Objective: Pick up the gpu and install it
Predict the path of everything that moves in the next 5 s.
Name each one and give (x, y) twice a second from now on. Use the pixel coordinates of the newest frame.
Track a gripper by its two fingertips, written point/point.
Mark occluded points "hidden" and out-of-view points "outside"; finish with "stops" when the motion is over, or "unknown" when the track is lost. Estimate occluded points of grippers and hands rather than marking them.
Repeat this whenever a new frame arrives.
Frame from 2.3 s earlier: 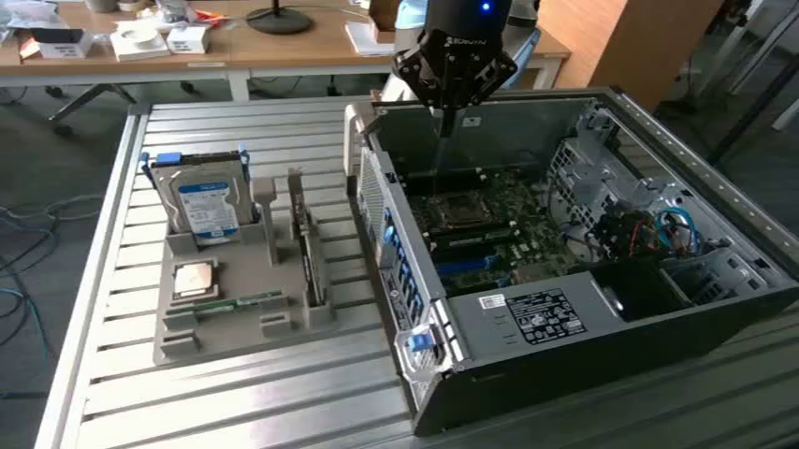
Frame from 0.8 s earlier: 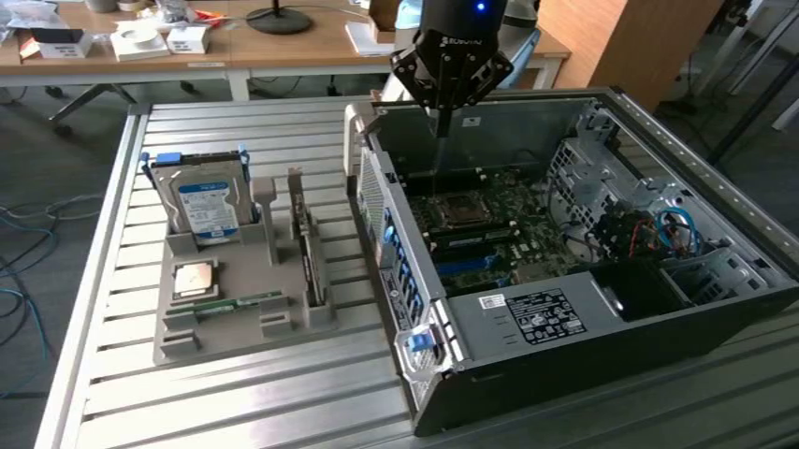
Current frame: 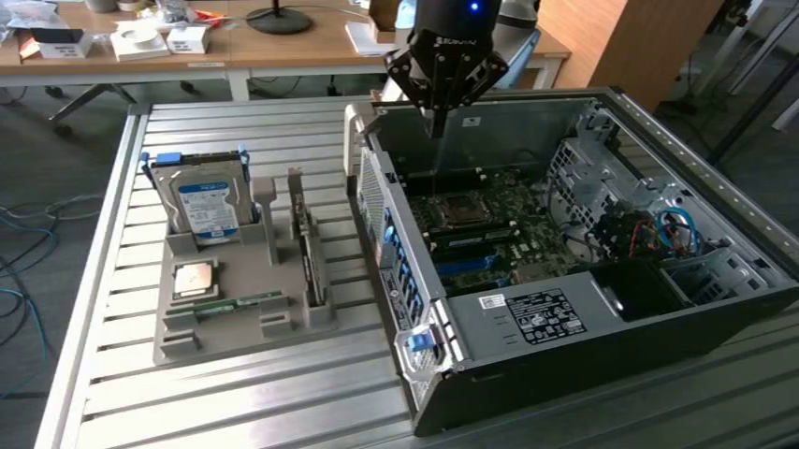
gripper: (434, 132)/(434, 132) (431, 133)/(431, 133) (428, 133)/(428, 133) (425, 133)/(425, 133) (422, 133)/(422, 133) (419, 134)/(419, 134) (417, 134)/(416, 134) (414, 134)/(414, 134) (412, 134)/(411, 134) stops

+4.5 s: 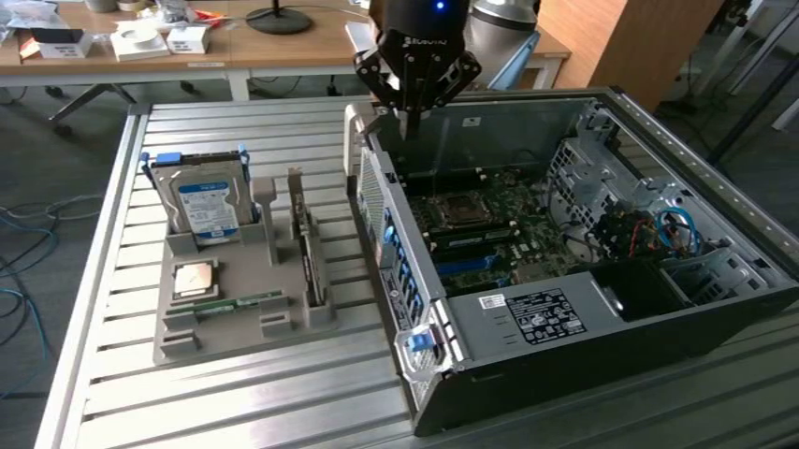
gripper: (409, 135)/(409, 135) (407, 135)/(406, 135) (405, 135)/(404, 135) (400, 136)/(400, 136) (397, 136)/(396, 136) (392, 136)/(391, 136) (387, 137)/(387, 137) (382, 137)/(382, 137) (378, 138)/(377, 138) (371, 139)/(371, 139) (364, 139)/(364, 139)

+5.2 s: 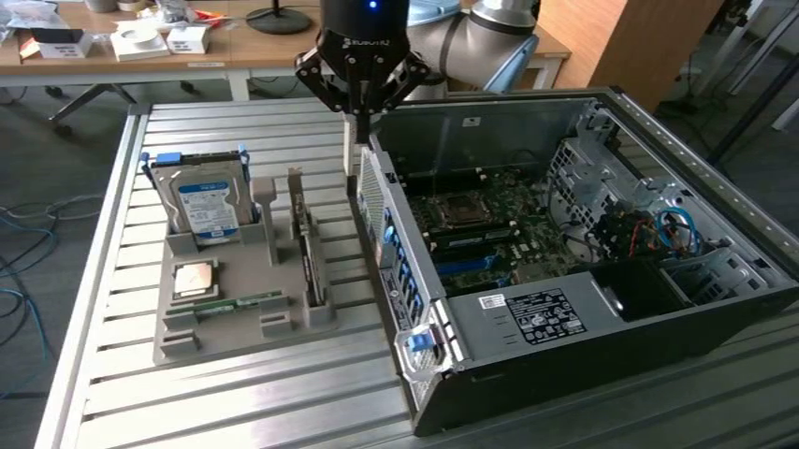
gripper: (362, 140)/(361, 140) (354, 140)/(353, 140) (346, 141)/(345, 141) (338, 142)/(337, 142) (330, 143)/(329, 143) (322, 144)/(321, 144) (314, 145)/(313, 145) (306, 146)/(306, 146) (300, 147)/(299, 147) stops

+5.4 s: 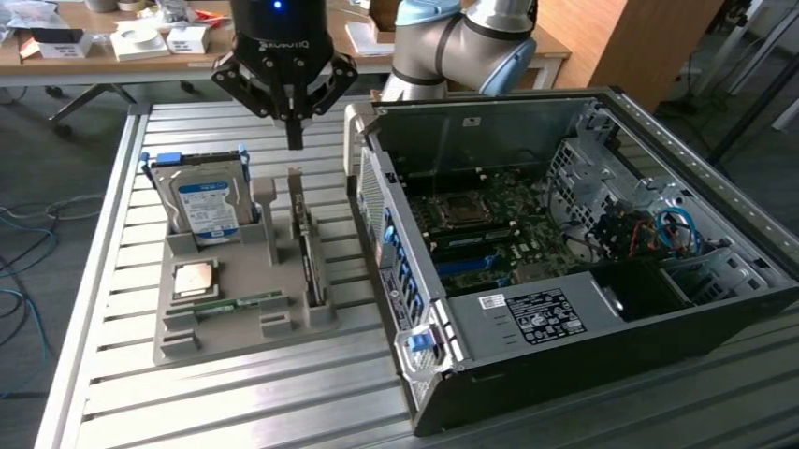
gripper: (297, 147)/(296, 147) (298, 150)/(297, 150) (298, 153)/(298, 153) (299, 157)/(298, 157) (300, 161)/(299, 161) (300, 164)/(300, 165) (301, 166)/(300, 166) (301, 166)/(300, 166) (301, 166)/(300, 166) (309, 165)/(291, 166) (318, 164)/(282, 166)

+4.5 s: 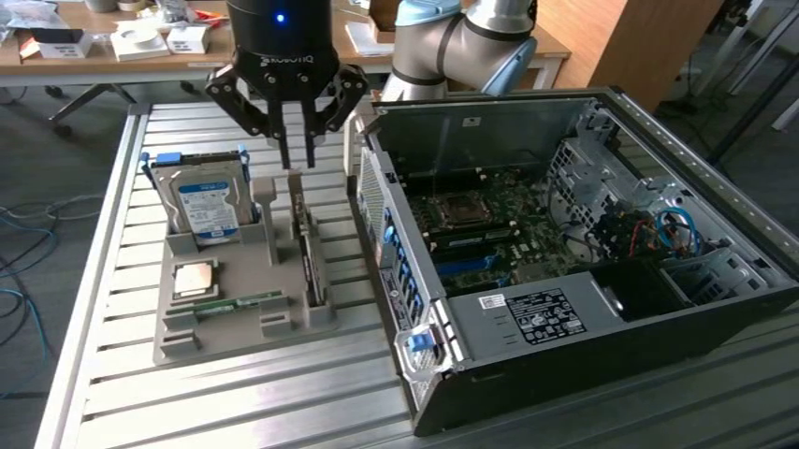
gripper: (309, 165)/(291, 166) (318, 164)/(282, 166) (326, 161)/(273, 165) (327, 161)/(272, 165) (327, 164)/(273, 168) (328, 168)/(273, 173) (328, 173)/(274, 177) (328, 176)/(275, 181) (328, 181)/(275, 185) (328, 185)/(276, 189) (329, 189)/(277, 194)

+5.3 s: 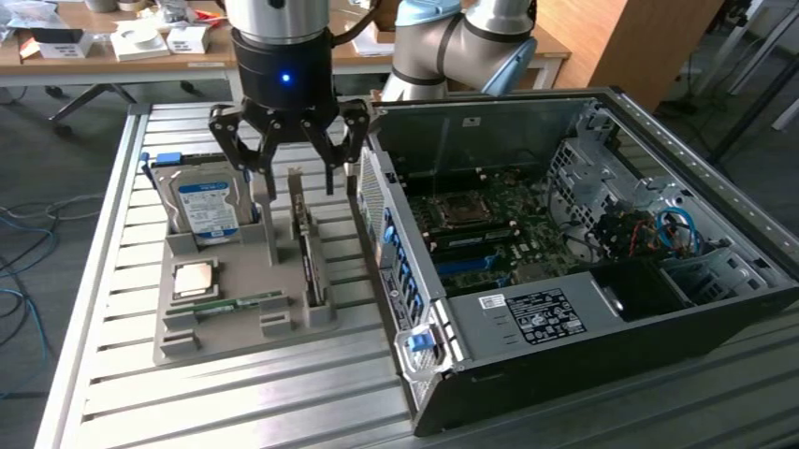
gripper: (329, 192)/(277, 196) (329, 195)/(278, 199) (329, 198)/(278, 202) (329, 200)/(279, 204) (329, 202)/(279, 207) (329, 205)/(280, 210) (329, 208)/(280, 212) (329, 211)/(281, 215) (330, 215)/(282, 220) (330, 219)/(282, 224) (330, 224)/(283, 229)

